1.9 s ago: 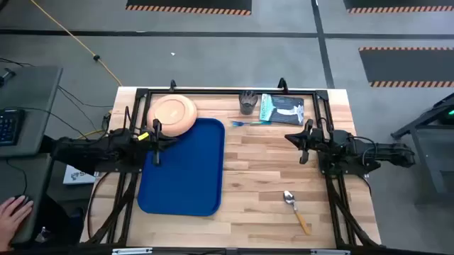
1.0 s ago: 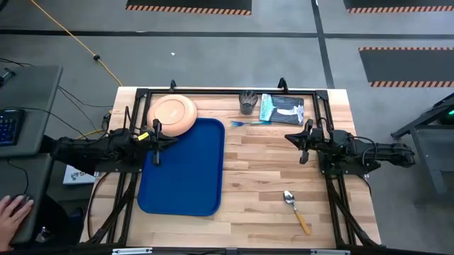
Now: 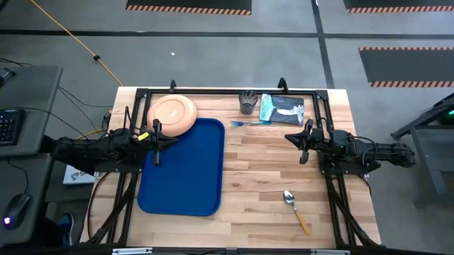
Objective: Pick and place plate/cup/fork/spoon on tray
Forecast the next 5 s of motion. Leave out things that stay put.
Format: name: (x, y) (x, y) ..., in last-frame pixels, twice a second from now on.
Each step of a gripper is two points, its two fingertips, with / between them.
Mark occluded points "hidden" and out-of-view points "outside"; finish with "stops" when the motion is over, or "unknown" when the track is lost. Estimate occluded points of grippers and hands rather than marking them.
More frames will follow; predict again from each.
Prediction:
robot's left gripper: (179, 140)/(179, 140) (179, 140)/(179, 140) (179, 140)/(179, 140) (179, 140)/(179, 140) (179, 140)/(179, 140) (179, 140)/(179, 140) (179, 140)/(179, 140) (179, 140)/(179, 140) (178, 138)/(178, 138) (186, 125)/(188, 132) (183, 133)/(186, 143)

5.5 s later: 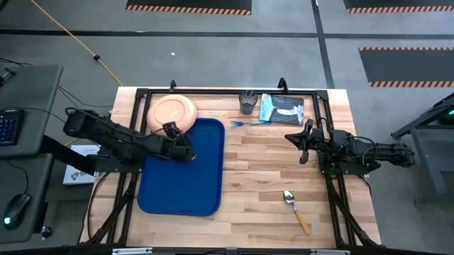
peach plate: (172, 115) (172, 115) (172, 115) (172, 114) (171, 112) (172, 108) (175, 102) (179, 95) (181, 112) (183, 164) (182, 183)
blue tray: (182, 166) (182, 166) (182, 166) (182, 166) (182, 166) (182, 166) (183, 171) (184, 177) (185, 181) stops
robot's left gripper: (182, 132)/(185, 141) (178, 132)/(180, 141) (177, 129)/(180, 138) (175, 125)/(177, 133) (174, 121)/(177, 126) (176, 115)/(176, 115) (180, 110)/(180, 111) (167, 93)/(167, 93) (173, 82)/(173, 82) (188, 128)/(188, 128) (182, 164)/(182, 164)

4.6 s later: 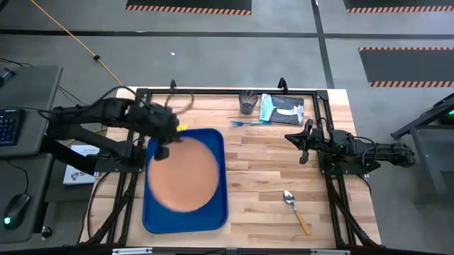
peach plate: (183, 174) (182, 185) (183, 189) (185, 188) stops
robot's left gripper: (180, 141)/(180, 141) (185, 162)/(185, 162) (187, 159)/(187, 159) (188, 159)/(188, 160) (188, 151)/(188, 156) (208, 121)/(209, 130) (204, 110)/(206, 119) stops
robot's right gripper: (285, 136)/(285, 136) (285, 136)/(285, 136) (285, 136)/(285, 136) (285, 136)/(285, 136) (285, 136)/(285, 136) (285, 136)/(285, 136) (285, 136)/(285, 136) (287, 132)/(287, 132) (279, 123)/(280, 123) (248, 114)/(251, 106) (245, 108)/(247, 99)

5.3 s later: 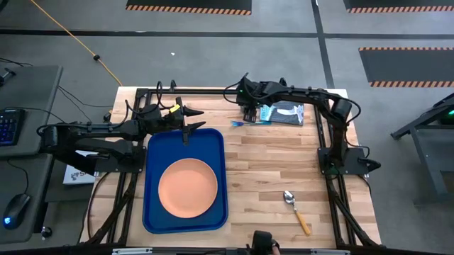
translucent grey cup: (248, 102) (236, 117) (225, 133) (215, 144) (212, 141) (210, 138) (209, 137) stops
robot's left gripper: (204, 113)/(206, 122) (202, 108)/(205, 117) (194, 104)/(197, 113) (188, 108)/(190, 117) (189, 109)/(191, 118) (189, 109)/(191, 118) (189, 109)/(191, 118) (189, 109)/(191, 118) (189, 109)/(191, 119) (188, 110)/(190, 119) (185, 109)/(188, 119)
robot's right gripper: (247, 110)/(249, 101) (246, 110)/(246, 109) (226, 130)/(226, 130) (216, 153)/(216, 153) (218, 144)/(218, 144) (218, 144)/(217, 143) (215, 146)/(215, 145) (214, 146)/(212, 140) (213, 142)/(211, 134) (235, 147)/(234, 142) (227, 170)/(227, 169)

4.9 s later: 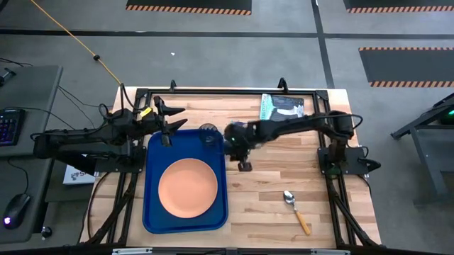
peach plate: (187, 188) (187, 188) (187, 188) (187, 188) (187, 188) (187, 186) (186, 179) (185, 172) (184, 168) stops
blue tray: (185, 181) (185, 181) (185, 181) (185, 181) (185, 181) (185, 179) (184, 172) (183, 166) (183, 161) stops
translucent grey cup: (208, 135) (208, 135) (208, 135) (208, 135) (208, 135) (208, 134) (209, 128) (210, 123) stops
robot's left gripper: (185, 109)/(188, 119) (185, 109)/(188, 119) (186, 110)/(188, 119) (175, 109)/(176, 110) (173, 133)/(173, 133) (172, 137)/(172, 137) (178, 126)/(178, 126) (175, 116)/(175, 116) (176, 106)/(176, 106) (188, 104)/(188, 104) (182, 105)/(182, 105)
robot's right gripper: (231, 162)/(231, 161) (231, 202)/(231, 202) (225, 214)/(225, 213) (236, 191)/(236, 191) (240, 189)/(240, 189) (238, 189)/(238, 189) (237, 189)/(237, 189) (236, 187)/(236, 187) (236, 186)/(236, 186) (249, 173)/(249, 173) (246, 145)/(246, 145)

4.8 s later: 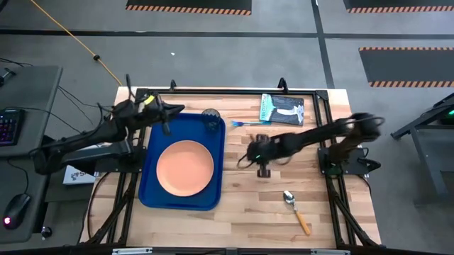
peach plate: (184, 168) (184, 168) (184, 168) (184, 168) (184, 168) (182, 163) (180, 159) stops
robot's right gripper: (253, 159)/(253, 159) (230, 165)/(230, 165) (209, 187)/(209, 187) (202, 198)/(202, 198) (202, 193)/(202, 193) (200, 182)/(200, 182) (215, 170)/(215, 170) (251, 134)/(251, 134) (250, 126)/(252, 122) (249, 126)/(250, 119) (252, 126)/(253, 125)

